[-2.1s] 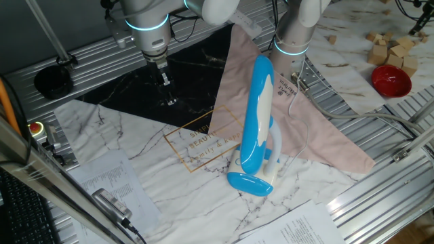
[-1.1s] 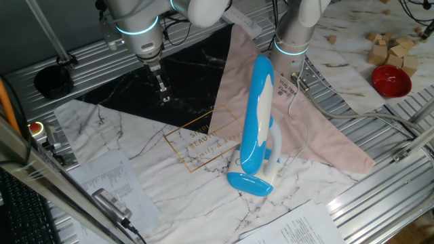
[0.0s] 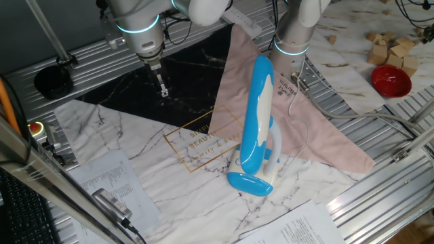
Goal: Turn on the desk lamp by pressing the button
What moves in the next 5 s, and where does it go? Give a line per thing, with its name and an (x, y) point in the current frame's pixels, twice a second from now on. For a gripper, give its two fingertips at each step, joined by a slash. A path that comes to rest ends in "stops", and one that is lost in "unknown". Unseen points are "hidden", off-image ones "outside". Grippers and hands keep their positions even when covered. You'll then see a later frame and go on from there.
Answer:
gripper: (165, 94)/(165, 94) (163, 96)/(163, 96) (158, 104)/(158, 104) (159, 117)/(159, 117) (162, 124)/(162, 124) (165, 129)/(165, 129) (166, 129)/(166, 129) (167, 130)/(167, 130) (169, 132)/(169, 132) stops

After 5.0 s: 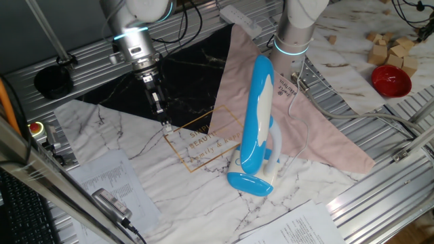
gripper: (171, 133)/(171, 133) (171, 132)/(171, 132) (171, 133)/(171, 133) (171, 133)/(171, 133) (172, 135)/(172, 135) (186, 144)/(186, 144) (206, 149)/(206, 149) (209, 158)/(209, 158) (205, 156)/(205, 156) (202, 152)/(202, 152) (203, 152)/(203, 152)

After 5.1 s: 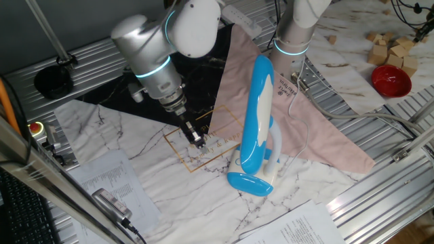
gripper: (204, 152)/(204, 152) (212, 159)/(212, 159) (218, 167)/(218, 167) (225, 163)/(225, 163) (230, 160)/(230, 160) (234, 160)/(234, 160) stops

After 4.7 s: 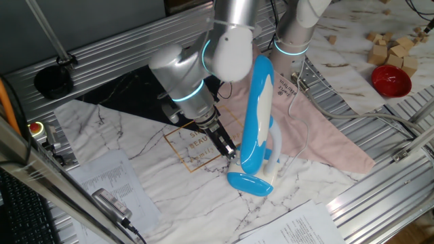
gripper: (235, 161)/(235, 161) (235, 162)/(235, 162) (238, 160)/(238, 160) (239, 161)/(239, 161) (239, 162)/(239, 162) (239, 158)/(239, 158) (238, 158)/(238, 158) (235, 157)/(235, 157) (231, 157)/(231, 157) (228, 151)/(228, 151) (221, 150)/(221, 150)

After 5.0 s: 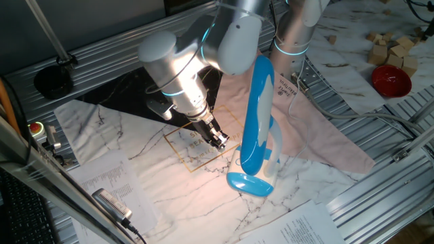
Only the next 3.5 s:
gripper: (221, 150)/(221, 150) (214, 149)/(214, 149) (206, 150)/(206, 150) stops

